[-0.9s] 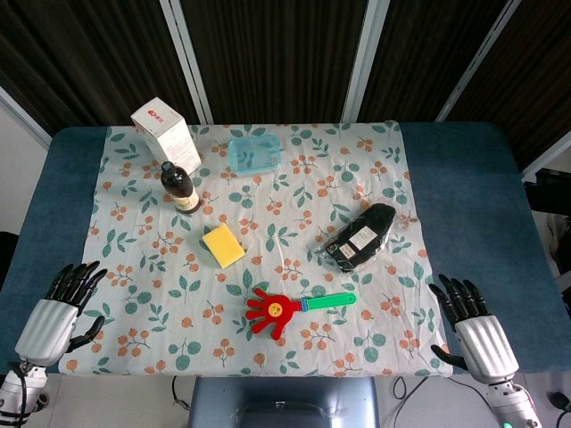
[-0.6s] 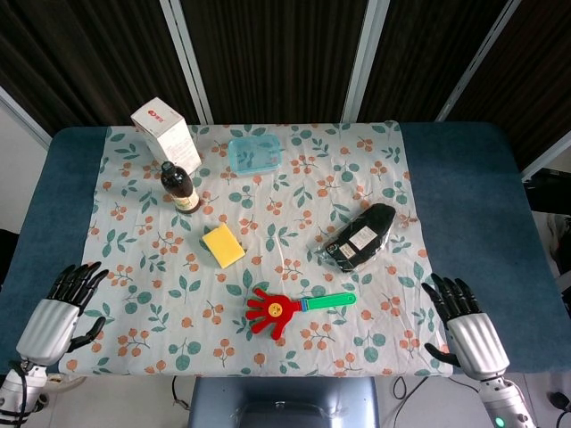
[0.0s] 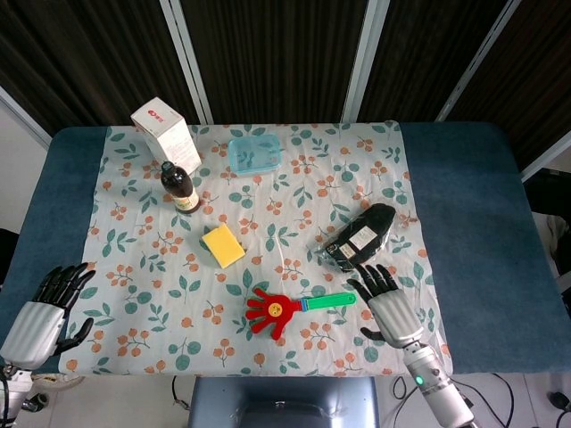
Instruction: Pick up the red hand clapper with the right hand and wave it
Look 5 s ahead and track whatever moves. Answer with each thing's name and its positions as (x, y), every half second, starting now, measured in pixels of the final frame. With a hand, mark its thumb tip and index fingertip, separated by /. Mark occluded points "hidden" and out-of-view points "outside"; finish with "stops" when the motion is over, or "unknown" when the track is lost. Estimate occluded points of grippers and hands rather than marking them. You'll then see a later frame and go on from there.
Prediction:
red hand clapper with green handle: (293, 309) (293, 309) (293, 309) (293, 309) (291, 309) (285, 307) (275, 305) (311, 289) (283, 320) (291, 297) (296, 293)
right robot hand: (361, 329)/(348, 281) (330, 311)/(324, 289) (319, 313)/(314, 293) (315, 310)/(311, 295) (312, 310)/(308, 297) (307, 309)/(305, 297) (299, 309)/(298, 296) (334, 302)/(335, 285) (308, 318)/(304, 305) (318, 305)/(317, 290) (319, 304)/(319, 288)

